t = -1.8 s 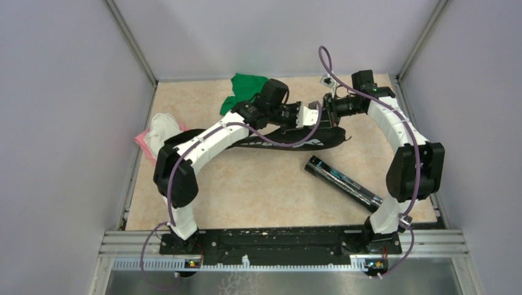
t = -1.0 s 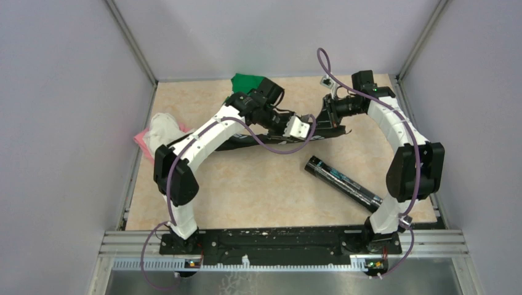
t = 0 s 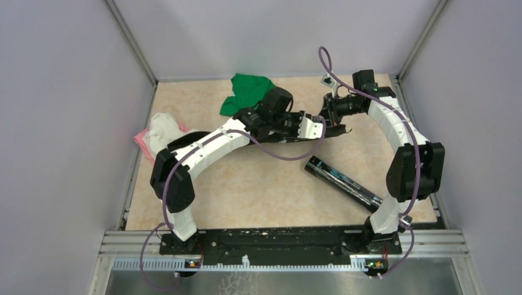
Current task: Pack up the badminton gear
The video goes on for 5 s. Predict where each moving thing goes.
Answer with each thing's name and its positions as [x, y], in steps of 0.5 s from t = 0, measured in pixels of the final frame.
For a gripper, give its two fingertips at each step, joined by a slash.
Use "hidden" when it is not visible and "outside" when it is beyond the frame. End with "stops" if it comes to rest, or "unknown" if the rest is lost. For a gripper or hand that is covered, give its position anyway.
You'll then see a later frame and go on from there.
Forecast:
robot's left gripper: [306, 126]/[305, 132] [304, 124]/[303, 130] [304, 123]/[303, 128] [305, 125]/[305, 125] [305, 127]/[305, 127] [300, 129]/[300, 129] [295, 129]/[295, 131] [295, 128]/[297, 137] [295, 128]/[299, 134] [295, 124]/[301, 129] [298, 124]/[302, 127]

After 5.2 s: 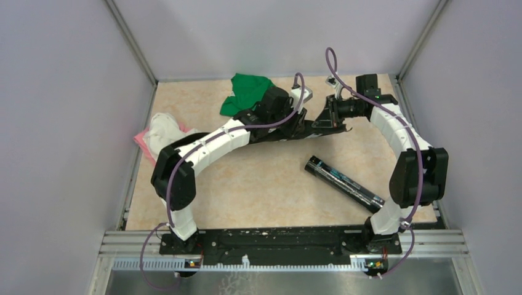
black Crossway racket bag: [261, 134] [261, 134] [261, 134] [262, 135] [262, 136] [263, 137] [266, 135] [271, 134] [280, 132] [287, 131] [290, 130]
white cloth: [166, 134] [166, 134] [166, 134] [166, 134] [166, 134] [166, 134] [168, 135] [170, 136] [172, 137] [174, 139] [177, 142]
robot's left gripper: [298, 124]/[303, 128] [299, 123]/[305, 127] [299, 125]/[302, 126] [298, 127]/[298, 127] [298, 128]/[298, 128] [297, 129]/[297, 129] [287, 128]/[287, 128] [277, 131]/[277, 131] [250, 136]/[250, 136] [226, 134]/[226, 134] [199, 133]/[199, 133]
robot's right gripper: [313, 125]/[313, 125] [313, 126]/[313, 125] [313, 126]/[313, 126] [313, 127]/[314, 127] [313, 128]/[314, 128] [313, 129]/[313, 129] [316, 126]/[316, 126] [319, 125]/[320, 125] [332, 122]/[332, 122] [339, 119]/[340, 119] [345, 118]/[346, 117]

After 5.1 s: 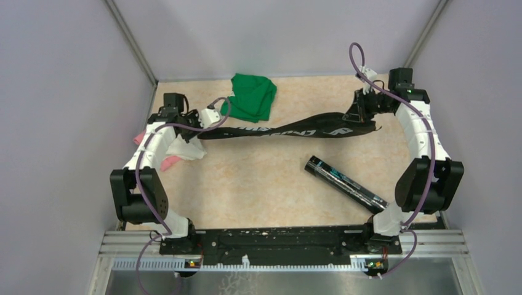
black Crossway racket bag: [291, 130] [291, 131] [289, 131] [294, 137] [298, 150] [298, 150] [298, 150] [298, 149] [300, 147] [304, 145] [307, 142]
robot's left gripper: [195, 134]/[195, 134] [195, 141]/[195, 141] [191, 143]/[191, 143] [201, 138]/[201, 138] [207, 133]/[207, 133] [209, 132]/[209, 132] [209, 132]/[209, 132] [201, 137]/[201, 137] [199, 141]/[199, 141] [194, 135]/[201, 144] [181, 110]/[198, 124]
robot's right gripper: [345, 118]/[346, 117] [345, 118]/[345, 118] [345, 116]/[345, 116] [325, 102]/[336, 91] [298, 117]/[308, 101] [257, 159]/[260, 139] [253, 150]/[255, 143] [261, 141]/[261, 140] [266, 140]/[266, 139] [273, 140]/[273, 139] [276, 126]/[276, 126]

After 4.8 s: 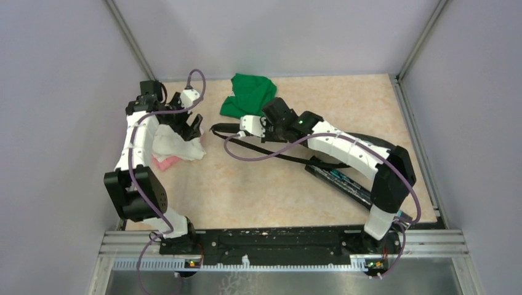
black shuttlecock tube: [358, 192] [358, 192] [358, 192] [357, 193] [356, 193] [354, 194] [321, 182] [299, 173] [299, 168] stops
robot's left gripper: [187, 120]/[200, 135] [176, 100]/[197, 112] [176, 101]/[197, 109] [177, 99]/[198, 106] [180, 100]/[201, 108] [181, 101]/[202, 109] [182, 102]/[202, 110] [178, 99]/[199, 107] [189, 101]/[208, 107] [195, 108]/[212, 116] [184, 101]/[205, 111]
robot's right gripper: [276, 131]/[276, 131] [269, 125]/[269, 124] [261, 136]/[259, 124] [270, 141]/[274, 118] [325, 180]/[334, 159] [334, 192]/[340, 176] [297, 185]/[297, 171] [283, 180]/[283, 157] [328, 128]/[347, 112] [352, 114]/[379, 107] [357, 110]/[385, 104]

